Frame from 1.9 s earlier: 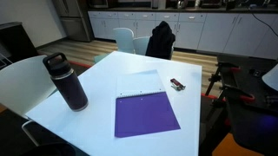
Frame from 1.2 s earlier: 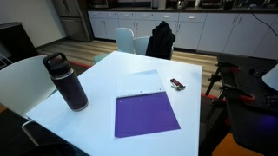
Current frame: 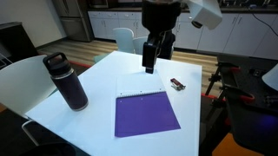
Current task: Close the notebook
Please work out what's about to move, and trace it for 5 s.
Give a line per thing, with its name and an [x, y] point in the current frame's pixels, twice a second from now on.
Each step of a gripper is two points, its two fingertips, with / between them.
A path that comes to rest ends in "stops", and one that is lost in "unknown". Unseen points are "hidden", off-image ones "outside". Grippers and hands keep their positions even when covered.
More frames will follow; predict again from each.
gripper: [155, 53]/[149, 72] [154, 54]/[147, 73] [138, 77]/[130, 94] [129, 104]/[119, 123] [120, 115]/[109, 135] [117, 119]/[106, 139] [119, 121]/[109, 141] [119, 124]/[109, 145] [116, 128]/[106, 148] [111, 134]/[108, 140] [111, 138]/[110, 138]

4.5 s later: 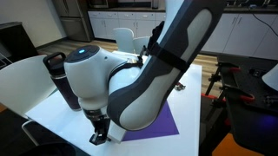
purple spiral notebook: [140, 106] [141, 105] [141, 103] [142, 100] [142, 97] [142, 93] [143, 88] [152, 77] [153, 79] [156, 75] [155, 75]
gripper: [111, 134]/[108, 140] [111, 138]/[110, 138] [110, 130]/[110, 130] [116, 102]/[116, 102] [123, 84]/[122, 84] [125, 80]/[125, 80] [128, 69]/[128, 69] [137, 56]/[137, 56] [137, 64]/[137, 64] [142, 56]/[142, 55] [137, 57]/[138, 57]

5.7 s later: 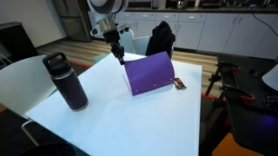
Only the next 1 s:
gripper: [123, 65]/[123, 65] [120, 66]/[122, 68] [119, 58]/[122, 62]

